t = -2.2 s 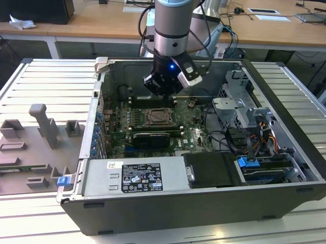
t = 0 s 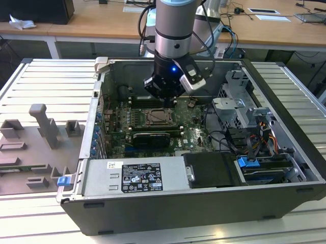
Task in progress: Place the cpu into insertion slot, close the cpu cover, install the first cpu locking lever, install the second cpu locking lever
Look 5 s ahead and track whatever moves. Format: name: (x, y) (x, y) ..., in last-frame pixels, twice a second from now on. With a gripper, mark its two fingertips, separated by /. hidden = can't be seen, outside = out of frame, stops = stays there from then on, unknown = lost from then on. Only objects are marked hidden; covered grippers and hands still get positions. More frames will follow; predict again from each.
gripper: (166, 107)/(166, 107) (166, 108)/(166, 108) (167, 109)/(166, 109) (167, 110)/(167, 110) (167, 111)/(167, 111) (167, 112)/(167, 112) (167, 111)/(167, 111) (167, 113)/(167, 113) (167, 117)/(167, 117) (164, 119)/(164, 119) (155, 121)/(155, 121)

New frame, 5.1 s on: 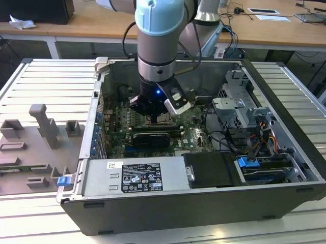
gripper: (154, 123)/(153, 123) (151, 123)/(151, 123) (150, 124)/(150, 124) (149, 124)/(149, 124) (149, 125)/(149, 125) (147, 126)/(147, 126) (146, 127)/(146, 127) (146, 127)/(146, 127) stops

